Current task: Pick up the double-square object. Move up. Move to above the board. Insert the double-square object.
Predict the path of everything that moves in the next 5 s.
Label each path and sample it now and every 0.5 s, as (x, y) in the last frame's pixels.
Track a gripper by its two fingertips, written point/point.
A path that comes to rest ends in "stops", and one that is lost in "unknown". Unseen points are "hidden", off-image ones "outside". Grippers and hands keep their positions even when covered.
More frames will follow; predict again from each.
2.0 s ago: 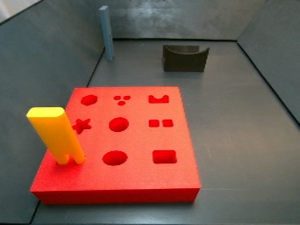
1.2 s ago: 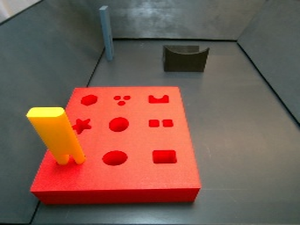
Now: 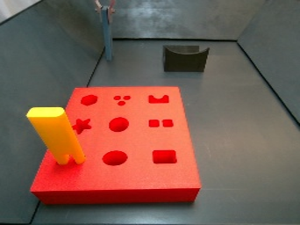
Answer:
blue double-square peg: (107, 33) (107, 33) (107, 27) (106, 20) (103, 9) hidden hidden hidden hidden hidden hidden
gripper: (116, 23)/(100, 22) (113, 23)/(101, 22) (114, 21)/(102, 20) (114, 8)/(101, 8) outside outside outside stops

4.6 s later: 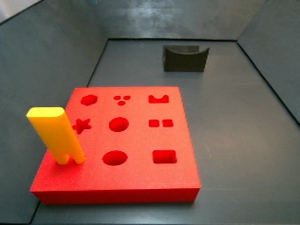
blue double-square peg: hidden hidden hidden hidden hidden hidden (110, 0) (134, 0) (149, 6) (161, 26) (164, 41)
gripper: outside outside outside outside outside outside outside outside outside outside (182, 20)/(159, 14)

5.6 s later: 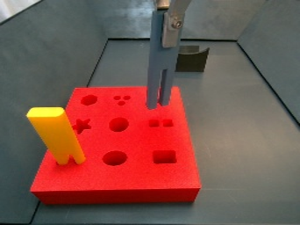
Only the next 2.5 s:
blue double-square peg: (163, 60) (170, 69) (168, 76) (163, 82) (165, 82) (165, 98)
gripper: (174, 48)/(161, 38) (173, 59)/(166, 48) (177, 65)/(173, 53) (167, 74)/(164, 62) (168, 75)/(167, 62) (170, 91)/(168, 78)

